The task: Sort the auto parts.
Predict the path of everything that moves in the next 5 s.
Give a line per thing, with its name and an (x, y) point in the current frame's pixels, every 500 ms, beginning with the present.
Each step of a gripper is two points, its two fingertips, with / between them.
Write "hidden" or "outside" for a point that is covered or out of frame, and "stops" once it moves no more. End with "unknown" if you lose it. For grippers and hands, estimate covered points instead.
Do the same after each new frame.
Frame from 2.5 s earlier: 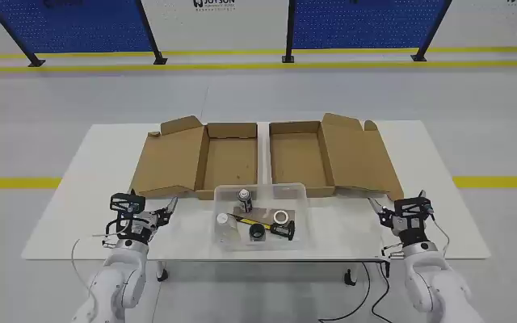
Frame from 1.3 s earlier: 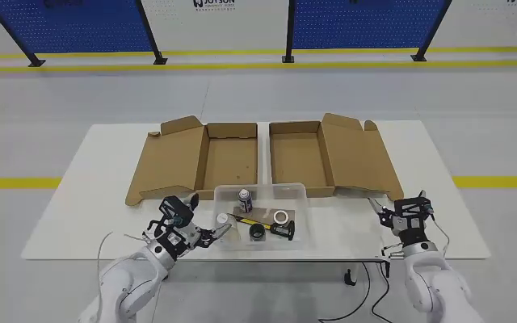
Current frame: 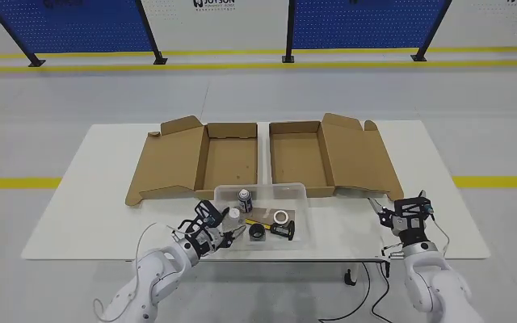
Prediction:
clear plastic bottle with white cap: (233, 224) (237, 217) (240, 210) (239, 203) (239, 197) (234, 177) (229, 157) (223, 151) (219, 154) (218, 159) (217, 160)
robot's left gripper: (226, 208)/(245, 228) (231, 207)/(246, 223) (235, 199)/(250, 216) (240, 201)/(254, 220) (230, 181)/(246, 199) (221, 155)/(240, 168) (223, 146)/(242, 156) (212, 141)/(230, 149) (206, 143)/(224, 150) (194, 140)/(232, 155) (200, 143)/(240, 164)

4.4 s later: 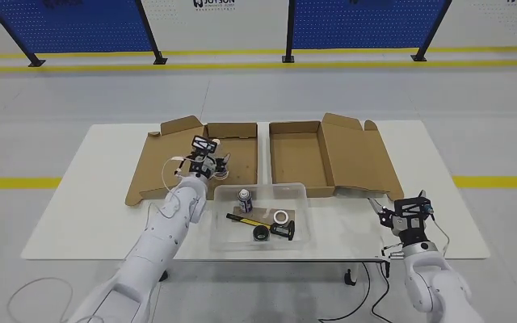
small spray can: (246, 201) (246, 201) (246, 201) (246, 201) (246, 201) (246, 201) (247, 202) (250, 203) (257, 208) (253, 207) (225, 179)
robot's left gripper: (194, 141)/(231, 155) (194, 138)/(234, 155) (224, 181)/(259, 207) (227, 189)/(262, 211) (226, 191)/(261, 209) (231, 191)/(259, 205) (240, 195)/(254, 202) (244, 193)/(258, 201) (254, 201)/(267, 214) (250, 196)/(264, 208) (214, 166)/(230, 175)

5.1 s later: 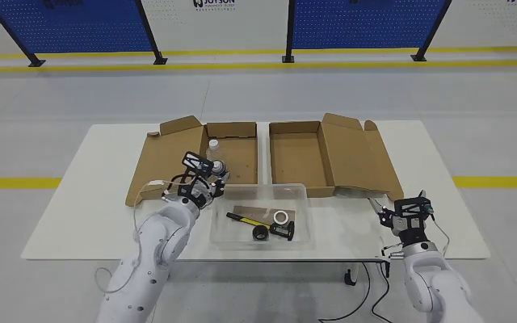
small spray can: (220, 174) (215, 174) (212, 174) (212, 177) stops
black cylindrical sleeve: (260, 233) (260, 233) (260, 233) (262, 233) (255, 239) (250, 248) stops
clear plastic bin: (261, 217) (261, 217) (261, 217) (262, 218) (256, 223) (253, 229) stops
yellow and black caliper: (263, 225) (263, 225) (264, 226) (265, 227) (261, 232) (258, 239) stops
white tape ring: (281, 217) (281, 217) (281, 217) (282, 217) (279, 224) (276, 234) stops
flat brown sheet: (263, 217) (263, 217) (263, 217) (264, 218) (262, 222) (260, 228) stops
robot's left gripper: (212, 164)/(228, 172) (205, 161)/(221, 168) (204, 166)/(220, 172) (204, 171)/(219, 177) (203, 171)/(218, 176) (197, 171)/(225, 180) (190, 165)/(229, 176) (200, 161)/(240, 181) (228, 192)/(252, 234) (234, 206)/(253, 248) (239, 209)/(255, 252)

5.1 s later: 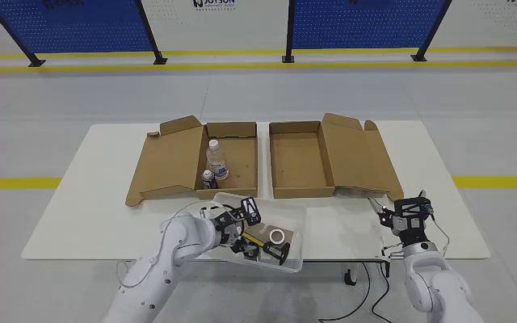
black cylindrical sleeve: (251, 251) (250, 250) (248, 251) (250, 251) (253, 246) (260, 231) (269, 219) (272, 218) (266, 193) (255, 171) (247, 170)
robot's left gripper: (239, 208)/(254, 251) (246, 221)/(252, 245) (248, 228)/(251, 252) (251, 235)/(252, 251) (251, 237)/(251, 238) (257, 224)/(257, 225) (264, 209)/(265, 211) (267, 215)/(267, 216) (258, 181)/(259, 182) (250, 165)/(251, 166) (241, 165)/(242, 166)

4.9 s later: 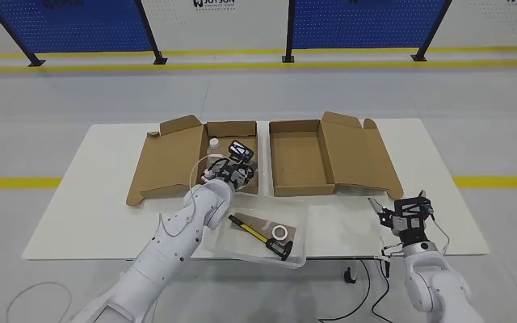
robot's left gripper: (243, 165)/(244, 165) (238, 168)/(239, 169) (237, 170)/(239, 172) (234, 162)/(250, 172) (223, 148)/(259, 173) (171, 161)/(213, 183) (160, 188)/(198, 213) (170, 200)/(202, 230) (182, 204)/(212, 236) (182, 201)/(215, 232) (169, 183)/(209, 210)

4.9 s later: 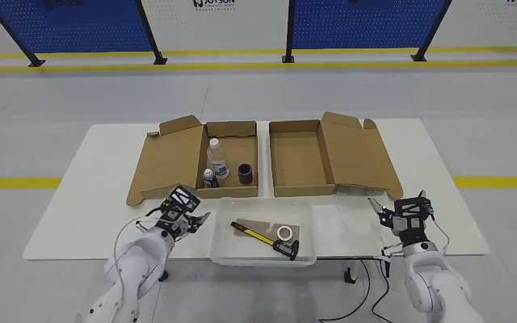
robot's left gripper: (172, 187)/(210, 216) (151, 172)/(199, 192) stops
robot's right gripper: (370, 198)/(422, 192) (370, 198)/(422, 192) (343, 200)/(394, 182) (292, 235)/(329, 201) (271, 243)/(305, 208) (271, 243)/(305, 208) (267, 243)/(301, 208) (261, 245)/(284, 219) (271, 246)/(285, 230) (272, 251)/(283, 237) (274, 254)/(286, 238)

